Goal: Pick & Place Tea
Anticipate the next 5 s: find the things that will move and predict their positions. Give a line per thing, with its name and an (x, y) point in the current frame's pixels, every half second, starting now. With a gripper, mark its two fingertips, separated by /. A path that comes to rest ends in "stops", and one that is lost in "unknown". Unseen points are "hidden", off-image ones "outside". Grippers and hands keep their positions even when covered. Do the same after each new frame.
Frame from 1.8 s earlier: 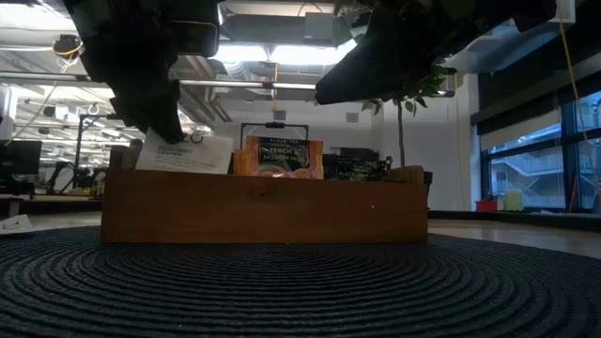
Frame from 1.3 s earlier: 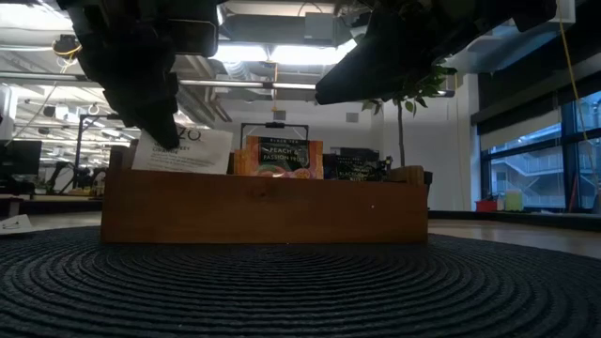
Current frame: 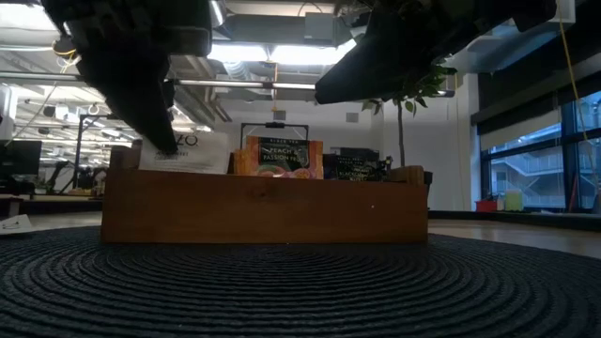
robot's left gripper: (176, 155)/(175, 151) (116, 124)/(114, 118) (51, 157)/(49, 155) (55, 156)/(45, 156) (48, 158)/(30, 156) (75, 111)/(63, 97) (43, 192)/(36, 171) (34, 223)/(28, 200) (32, 225)/(27, 199) (0, 237)/outside (16, 235)/outside

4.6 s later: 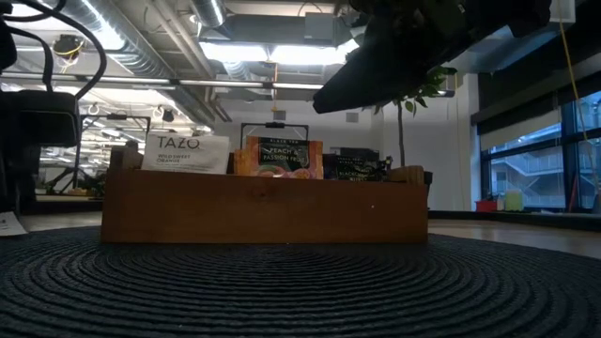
white Tazo tea packet: (6, 224) hidden hidden hidden (0, 134) (85, 110) (127, 116) (169, 121) (192, 124) (189, 124) (189, 130)
robot's left gripper: (2, 243)/outside (20, 227)/outside (10, 225)/outside outside outside (129, 40)/(129, 39) (193, 38)/(193, 38) (175, 48)/(175, 48) (177, 78)/(177, 78) (171, 75)/(171, 74) (175, 83)/(175, 83)
robot's right gripper: (313, 104)/(313, 110) (313, 104)/(313, 110) (313, 104)/(313, 110) (313, 104)/(313, 110) (313, 104)/(313, 110) (311, 102)/(312, 108) (324, 123)/(324, 127) (328, 128)/(328, 132) stops

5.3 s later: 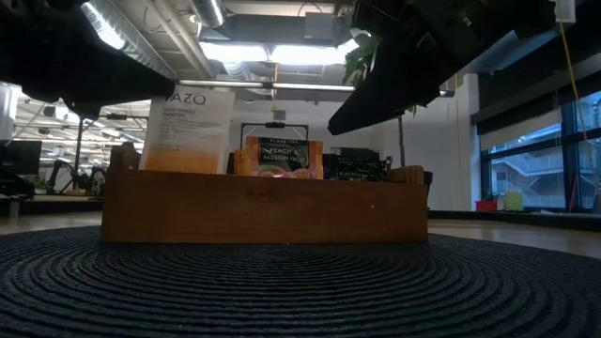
white Tazo tea packet: (187, 137) (189, 151) (191, 164) (191, 164) (190, 160) (189, 158) (190, 159) (193, 168) (190, 164) (192, 168) (189, 163)
robot's left gripper: (174, 89)/(174, 88) (174, 91)/(174, 89) (186, 72)/(185, 67) (253, 82)/(250, 75) (249, 132)/(245, 128) (234, 141)/(230, 137) (237, 138)/(234, 133) (250, 130)/(249, 125) (233, 138)/(231, 133) (228, 142)/(227, 139) (221, 141)/(219, 136)

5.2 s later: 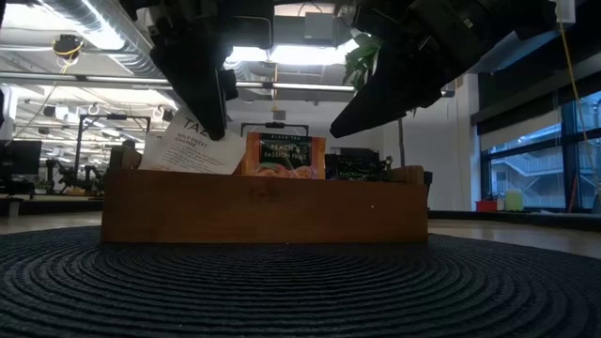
white Tazo tea packet: (182, 179) (186, 173) (190, 166) (178, 175) (175, 169) hidden hidden hidden hidden hidden hidden
white Tazo tea packet: (188, 161) (193, 150) (198, 140) (188, 157) (182, 158) (169, 176) stops
robot's left gripper: (222, 140)/(220, 136) (222, 138)/(222, 138) (226, 117)/(226, 117) (209, 129)/(209, 129) (217, 123)/(216, 123) (226, 107)/(224, 104) (128, 70)/(114, 49) outside outside outside outside

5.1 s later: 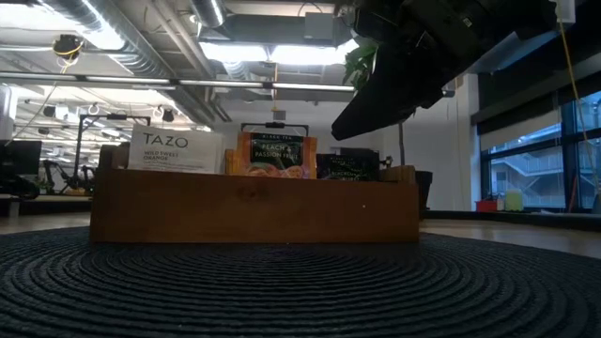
robot's right gripper: (331, 132)/(331, 137) (331, 132)/(331, 137) (331, 132)/(331, 137) (331, 132)/(331, 137) (331, 132)/(331, 137) (331, 131)/(331, 137) (331, 131)/(331, 137) (331, 132)/(331, 137) (331, 132)/(331, 137) (324, 119)/(324, 126) outside

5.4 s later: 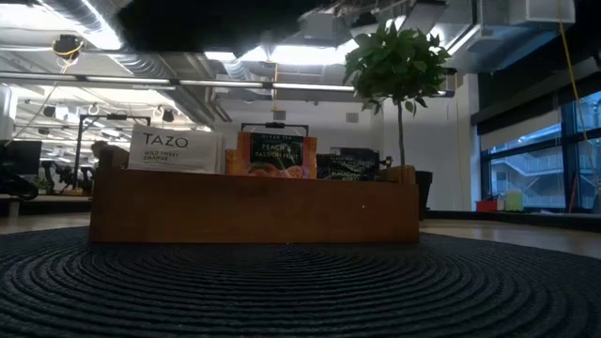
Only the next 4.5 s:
robot's left gripper: outside outside outside outside outside outside (141, 5)/(141, 4) (223, 11)/(224, 10) (328, 48)/(331, 44) (351, 52)/(353, 48)
robot's right gripper: (123, 30)/(127, 44) outside outside outside outside outside (300, 66)/(299, 64) (406, 36)/(406, 34) (392, 56)/(393, 53) (381, 68)/(382, 65)

